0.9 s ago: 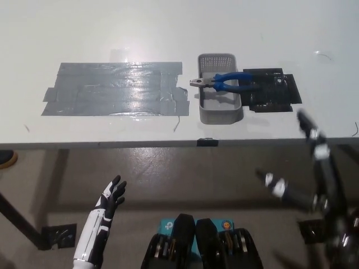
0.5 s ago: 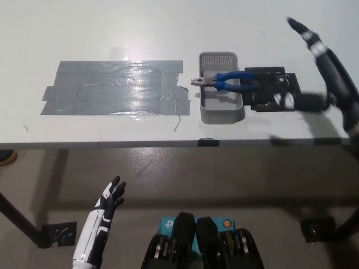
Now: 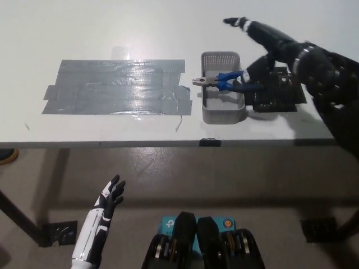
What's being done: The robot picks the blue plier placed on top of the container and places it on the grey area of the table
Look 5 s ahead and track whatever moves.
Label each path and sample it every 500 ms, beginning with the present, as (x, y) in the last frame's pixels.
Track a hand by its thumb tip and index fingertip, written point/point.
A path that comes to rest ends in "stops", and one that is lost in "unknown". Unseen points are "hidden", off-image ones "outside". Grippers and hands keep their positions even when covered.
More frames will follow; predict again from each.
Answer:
blue-handled pliers: (228, 82) (228, 82) (228, 82) (228, 82) (228, 82) (228, 82) (228, 84) (226, 89) (229, 83) (232, 55) (215, 39)
left robot hand: (122, 198)/(118, 175) (123, 197)/(119, 174) (124, 196)/(120, 174) (121, 195)/(117, 173) (119, 194)/(115, 171) (117, 194)/(112, 171) (115, 194)/(110, 171) (114, 193)/(110, 171) (114, 191)/(111, 168) (117, 187)/(113, 165) (121, 189)/(115, 164)
right robot hand: (234, 83)/(224, 21) (220, 87)/(201, 33) (217, 93)/(199, 45) (220, 101)/(206, 57) (221, 108)/(206, 66) (222, 108)/(206, 69) (219, 106)/(206, 70) (214, 106)/(207, 76) (218, 99)/(211, 73) (226, 74)/(217, 51) (210, 54)/(198, 37)

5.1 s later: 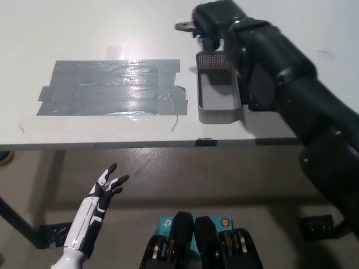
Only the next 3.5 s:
blue-handled pliers: (211, 35) (140, 76) (151, 112) (150, 117) stops
left robot hand: (122, 189)/(116, 164) (125, 187)/(123, 165) (127, 186)/(126, 164) (128, 183)/(126, 161) (129, 179)/(127, 157) (130, 170)/(128, 147) (130, 154)/(128, 132) (123, 146)/(120, 123)
right robot hand: (207, 50)/(194, 35) (134, 87)/(122, 71) (133, 105)/(116, 70) (153, 67)/(151, 34) (162, 7)/(187, 0) (208, 31)/(244, 14) (261, 107)/(314, 50) (267, 157)/(321, 94)

